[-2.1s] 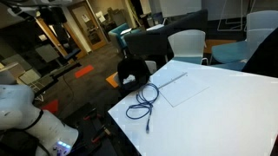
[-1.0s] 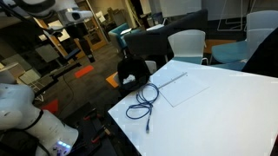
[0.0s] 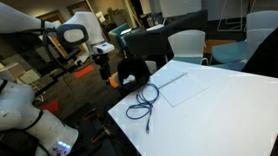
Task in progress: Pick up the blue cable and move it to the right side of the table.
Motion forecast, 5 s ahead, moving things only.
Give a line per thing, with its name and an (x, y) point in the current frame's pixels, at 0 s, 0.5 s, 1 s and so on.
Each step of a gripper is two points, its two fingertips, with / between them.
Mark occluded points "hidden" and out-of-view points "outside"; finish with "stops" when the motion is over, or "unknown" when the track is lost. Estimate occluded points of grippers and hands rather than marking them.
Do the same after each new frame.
blue cable: (143, 104) (143, 104) (143, 104) (144, 104) (144, 104) (145, 102) (146, 99) (143, 94) (135, 91) (128, 90) (127, 88)
gripper: (109, 84)/(110, 77) (122, 94)/(125, 85) (128, 100)/(133, 90) (132, 102)/(138, 93) (137, 101)/(142, 94) (140, 98)/(141, 96) (137, 96)/(138, 96) (130, 89)/(130, 88) (112, 80)/(112, 79) (100, 65)/(100, 64) (98, 62)/(98, 61)

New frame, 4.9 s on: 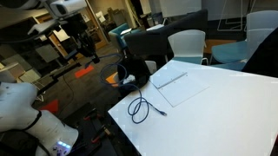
blue cable: (126, 88) (134, 85) (168, 93) (171, 93) (195, 97) (218, 100) (210, 98) (204, 106) (193, 105) (182, 103) (174, 103)
gripper: (98, 62)/(98, 61) (111, 56)/(111, 55) (146, 61)/(146, 60) (151, 61)/(150, 60) (186, 54)/(185, 53) (197, 49)/(196, 48) (181, 43)/(181, 43) (159, 65)/(159, 65) (148, 75)/(148, 75) (146, 81)/(146, 82) (141, 89)/(141, 90)

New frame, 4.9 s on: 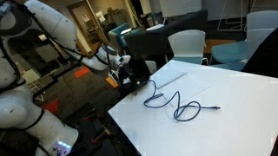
blue cable: (174, 102) (175, 105) (177, 108) (178, 108) (178, 108) (178, 108) (178, 108) (177, 108) stops
gripper: (142, 87)/(142, 87) (142, 92)/(142, 94) (150, 85)/(147, 87) (157, 87)/(155, 83) (162, 88)/(162, 80) (186, 91)/(189, 79) (193, 92)/(197, 80) (197, 101)/(202, 87) (202, 103)/(208, 90) (205, 104)/(212, 91) (204, 101)/(210, 88)

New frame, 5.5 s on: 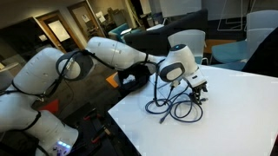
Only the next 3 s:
blue cable: (175, 108) (175, 107) (174, 102) (199, 108) (214, 116) (218, 120) (218, 120)
gripper: (201, 104)/(206, 92) (201, 104)/(204, 96) (203, 101)/(204, 99) (234, 102)/(235, 99) (254, 128)/(261, 119) (248, 112)/(260, 94) (232, 88)/(233, 72)

